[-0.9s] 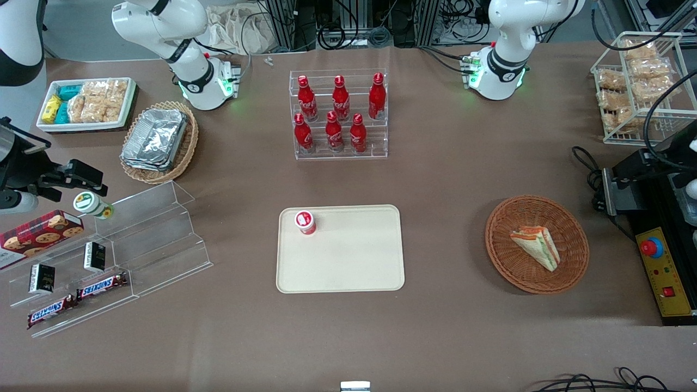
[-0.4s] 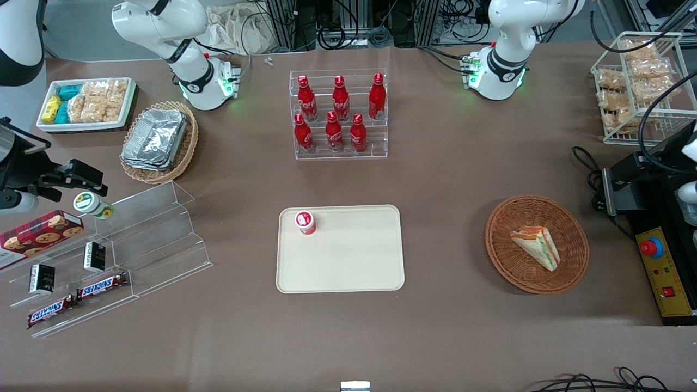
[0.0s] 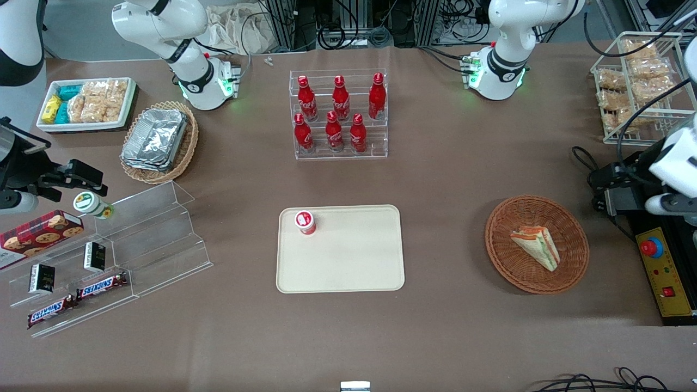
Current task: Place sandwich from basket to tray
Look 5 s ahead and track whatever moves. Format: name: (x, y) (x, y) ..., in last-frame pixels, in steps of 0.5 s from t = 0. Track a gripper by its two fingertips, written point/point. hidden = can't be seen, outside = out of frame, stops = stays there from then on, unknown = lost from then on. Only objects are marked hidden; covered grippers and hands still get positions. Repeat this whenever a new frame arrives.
wrapped triangular sandwich: (537, 246) (537, 246) (537, 246) (537, 246) (537, 246) (544, 237) (563, 210) (556, 190) (490, 196) (424, 228) (389, 247)
gripper: (594, 192)/(640, 193) (567, 210)/(605, 204) (547, 232)/(576, 219) (534, 249)/(557, 231) (527, 254)/(547, 237) (540, 248)/(547, 241) (574, 215)/(580, 210) (560, 193)/(566, 189) (480, 186)/(488, 185) (407, 208)/(414, 209) (382, 236)/(388, 237)

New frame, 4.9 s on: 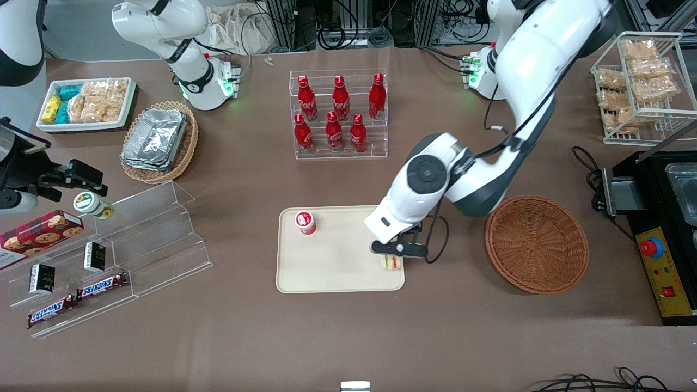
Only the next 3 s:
gripper: (385, 234)/(390, 235) (382, 238)/(387, 238) (379, 238)/(393, 239) (410, 219)/(445, 220) (505, 190)/(547, 189) (550, 187)/(594, 180) (583, 186)/(627, 179)

